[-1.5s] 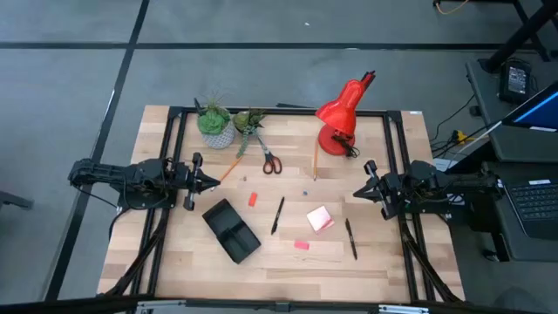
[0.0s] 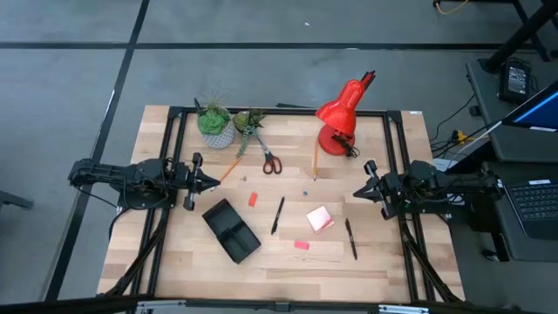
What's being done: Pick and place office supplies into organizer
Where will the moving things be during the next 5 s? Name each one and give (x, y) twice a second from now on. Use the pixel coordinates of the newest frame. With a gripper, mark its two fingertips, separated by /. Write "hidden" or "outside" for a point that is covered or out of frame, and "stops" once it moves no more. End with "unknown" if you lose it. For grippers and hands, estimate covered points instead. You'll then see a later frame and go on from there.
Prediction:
robot's left gripper: (221, 183)/(221, 184) (221, 184)/(221, 184) (221, 184)/(221, 184) (221, 184)/(221, 184) (221, 183)/(221, 184) (221, 183)/(221, 184) (221, 182)/(221, 183) (221, 182)/(221, 183) (222, 173)/(222, 173) (226, 170)/(226, 170) (229, 166)/(229, 166)
robot's right gripper: (354, 196)/(354, 195) (354, 196)/(354, 195) (354, 196)/(354, 195) (354, 196)/(354, 195) (354, 196)/(354, 195) (354, 196)/(354, 195) (354, 196)/(354, 195) (354, 196)/(354, 195) (352, 187)/(351, 186) (351, 179)/(351, 179) (354, 175)/(354, 175)

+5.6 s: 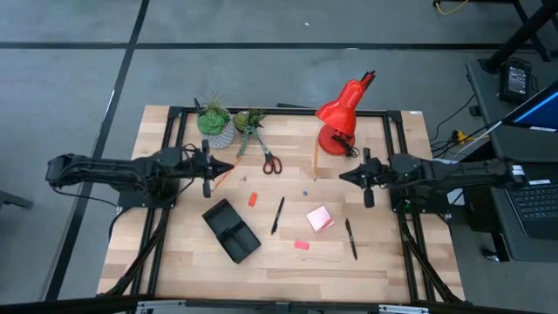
robot's right gripper: (339, 177)/(339, 177) (335, 186)/(335, 186) (338, 199)/(338, 199) (348, 211)/(348, 211) (352, 227)/(352, 227) (358, 236)/(358, 235) (354, 238)/(359, 233) (348, 245)/(357, 238) (348, 244)/(357, 238) (349, 245)/(358, 241) (349, 247)/(355, 243)

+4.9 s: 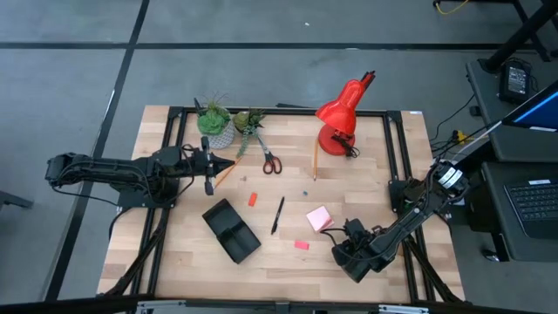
black pen: (351, 239) (350, 239) (351, 242) (344, 228) (337, 217) (323, 213) (300, 207) (286, 206) (281, 201) (262, 201) (250, 198)
robot's left gripper: (235, 163)/(235, 163) (235, 163)/(235, 163) (235, 165)/(235, 165) (236, 166)/(236, 166) (241, 172)/(241, 177) (255, 181)/(253, 190) (263, 198)/(259, 206) (262, 199)/(259, 207) (274, 198)/(271, 207) stops
robot's right gripper: (349, 246)/(356, 243) (352, 246)/(354, 245) (356, 246)/(356, 246) (347, 232)/(348, 232) (336, 217)/(336, 216) (319, 211)/(319, 211) (293, 212)/(293, 211) (277, 208)/(277, 207) (274, 202)/(274, 201) stops

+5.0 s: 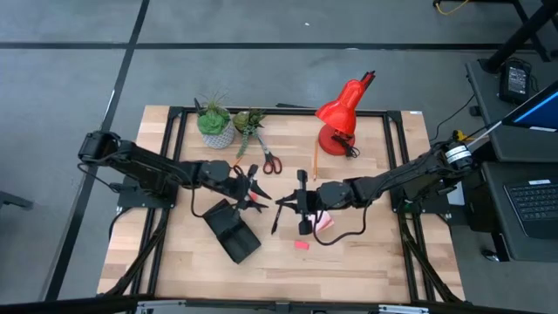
black pen: (250, 198) (252, 194) (252, 194) hidden hidden hidden hidden hidden hidden hidden (245, 178)
robot's left gripper: (271, 199)/(269, 206) (258, 190)/(257, 197) (254, 193)/(252, 200) (256, 199)/(253, 205) (258, 197)/(255, 202) (254, 196)/(252, 201) (251, 190)/(248, 195) (250, 188)/(248, 194) (249, 191)/(247, 196) (250, 189)/(249, 191) (250, 179)/(250, 180)
robot's right gripper: (277, 202)/(277, 202) (293, 193)/(293, 193) (299, 191)/(299, 191) stops

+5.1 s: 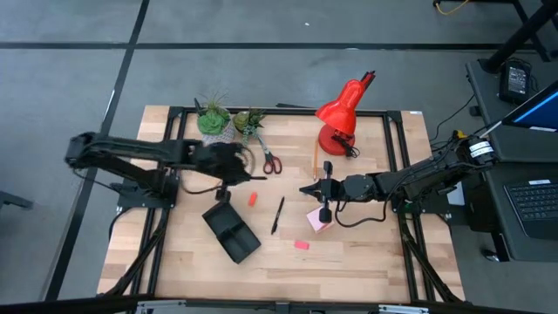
black pen: (245, 178) (229, 200) (223, 216) (221, 228) (223, 237) (225, 240) (228, 238) (229, 241) stops
robot's left gripper: (250, 178)/(250, 180) (243, 199)/(242, 201) (237, 218)/(236, 220) (231, 239)/(230, 241) (232, 246)/(231, 248) (233, 245)/(232, 246) (231, 244)/(230, 245) (232, 242)/(230, 246) (233, 242)/(230, 246) (232, 238)/(231, 238) (243, 210)/(243, 210)
robot's right gripper: (300, 190)/(300, 190) (300, 190)/(300, 190) (299, 189)/(299, 189) (299, 189)/(299, 189) (292, 195)/(292, 195) (289, 198)/(289, 198) (287, 199)/(287, 198) (287, 199)/(287, 198) (287, 198)/(287, 198) (288, 198)/(288, 198) (287, 194)/(287, 194)

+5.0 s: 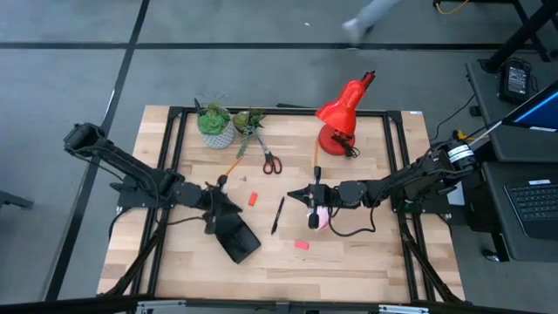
robot's left gripper: (243, 210)/(243, 210) (250, 181)/(250, 181) (248, 181)/(248, 181) (250, 177)/(251, 182) (246, 176)/(247, 183) (244, 175)/(244, 182) (242, 174)/(243, 181) (243, 177)/(244, 184) stops
robot's right gripper: (287, 194)/(287, 194) (285, 174)/(285, 174) (287, 179)/(287, 179) (289, 181)/(289, 181) (289, 184)/(289, 184) stops

